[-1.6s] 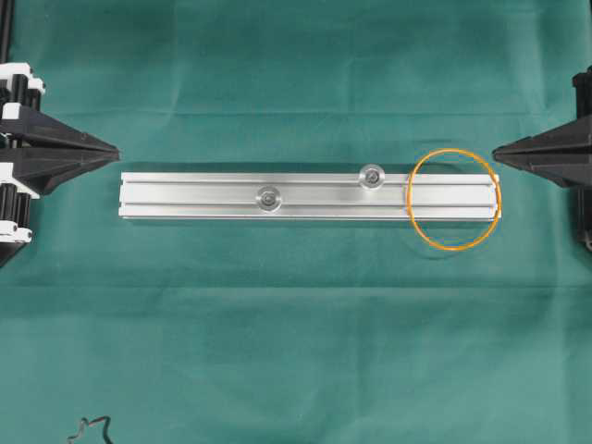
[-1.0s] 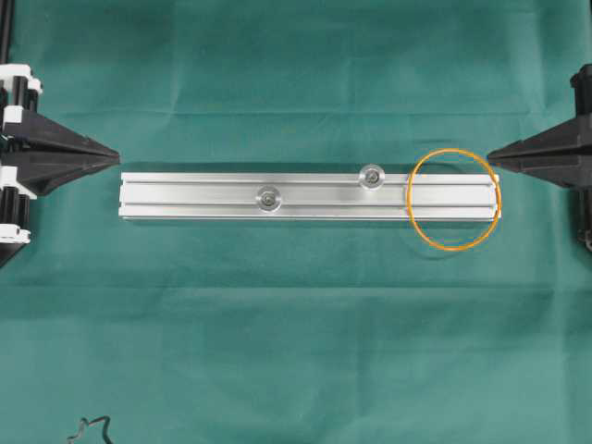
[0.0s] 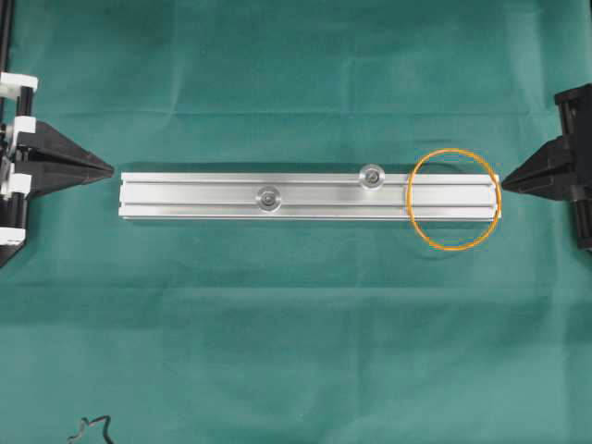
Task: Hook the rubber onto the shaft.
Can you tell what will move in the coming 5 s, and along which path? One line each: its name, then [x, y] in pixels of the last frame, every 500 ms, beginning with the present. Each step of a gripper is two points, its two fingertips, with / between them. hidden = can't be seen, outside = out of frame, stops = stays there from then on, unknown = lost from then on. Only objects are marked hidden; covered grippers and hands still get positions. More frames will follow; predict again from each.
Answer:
robot's right gripper: [504, 191]/[504, 189] [523, 188]/[523, 186] [541, 187]/[541, 185] [542, 187]/[542, 185] [546, 221]/[543, 152] [544, 220]/[542, 153] [507, 221]/[505, 154] [489, 221]/[487, 155] [485, 225]/[483, 159] [475, 247]/[469, 183] [463, 278]/[455, 217]

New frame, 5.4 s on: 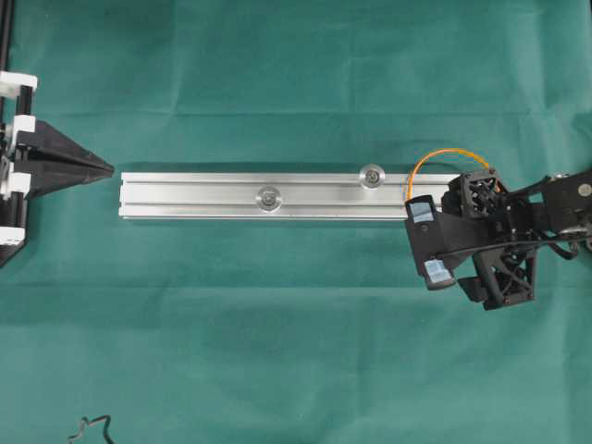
orange rubber ring: [454, 199] [454, 199] [454, 199] [454, 199] [450, 202] [450, 203] [450, 203] [446, 208] [454, 184] [457, 180] [440, 180]
robot's right gripper: [457, 288]/[447, 230] [453, 289]/[444, 232] [448, 289]/[444, 233] [450, 289]/[447, 233] [448, 262]/[448, 258] [448, 262]/[448, 258] [454, 260]/[453, 256] [459, 250]/[459, 246] [477, 229]/[476, 225] [481, 223]/[480, 219] [480, 223]/[479, 219]

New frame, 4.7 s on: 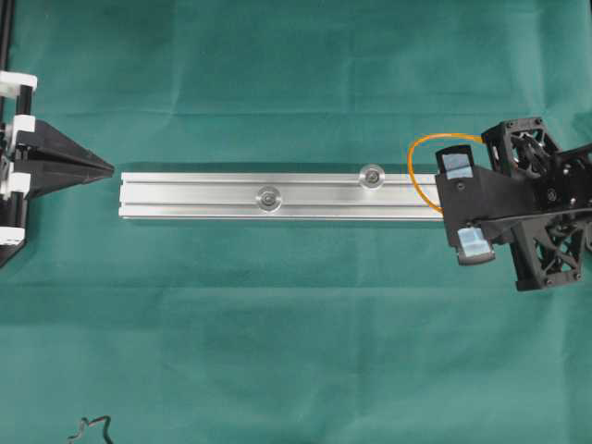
orange rubber ring: [458, 179] [427, 182] [397, 185] [373, 189] [373, 193] [373, 197] [373, 201] [372, 205] [372, 209] [376, 213] [377, 215]
robot's right gripper: [481, 223]/[481, 219] [466, 226]/[466, 221] [416, 233]/[416, 228] [393, 229]/[393, 225] [383, 236]/[383, 232] [385, 240]/[384, 236] [384, 240]/[384, 236] [384, 243]/[384, 239] [385, 251]/[385, 246] [387, 264]/[386, 260] [388, 271]/[388, 267]

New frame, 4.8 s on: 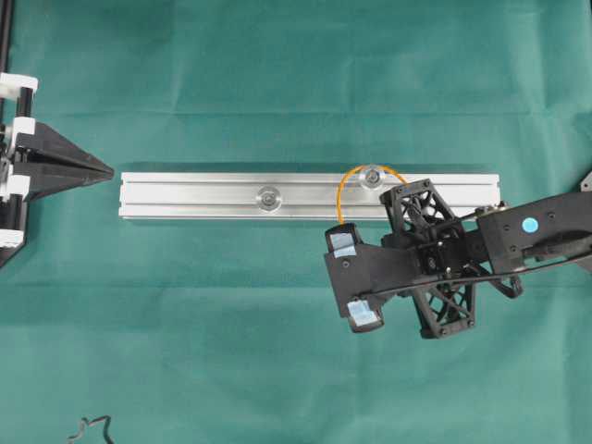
orange rubber ring: [378, 216] [376, 215] [374, 215] [372, 215] [371, 214] [354, 207] [339, 198] [331, 196] [325, 193] [322, 192] [320, 190]
robot's right gripper: [388, 271]/[388, 267] [379, 274]/[379, 270] [360, 278]/[361, 274] [365, 275]/[368, 272] [363, 273]/[366, 270] [325, 260]/[328, 258] [299, 237]/[302, 235] [283, 231]/[286, 229] [266, 229]/[269, 227] [261, 224]/[265, 223] [254, 220]/[257, 218]

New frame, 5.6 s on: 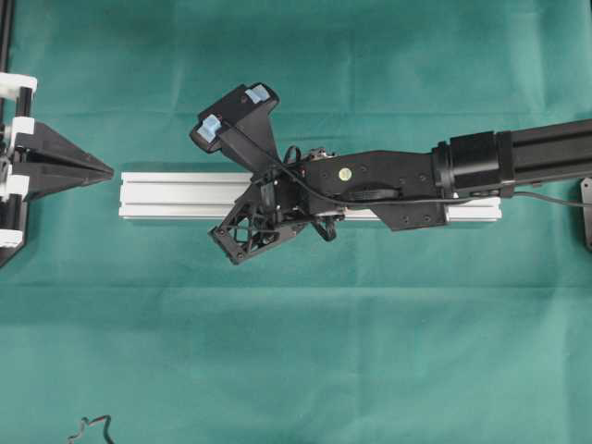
robot's right gripper: [248, 216]/[251, 214] [244, 215]/[247, 213] [244, 207]/[247, 206] [240, 210]/[243, 208] [240, 211]/[243, 209] [241, 215]/[244, 213] [243, 217]/[246, 215] [256, 228]/[259, 226] [287, 225]/[290, 223] [299, 225]/[302, 223] [276, 239]/[317, 209]

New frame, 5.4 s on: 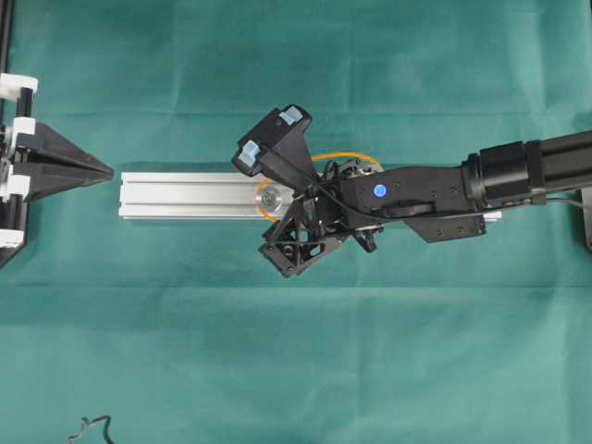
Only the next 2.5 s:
robot's right gripper: [275, 238]/[318, 207] [272, 234]/[316, 202] [288, 216]/[335, 182] [312, 202]/[361, 166] [316, 203]/[363, 163] [325, 212]/[355, 154]

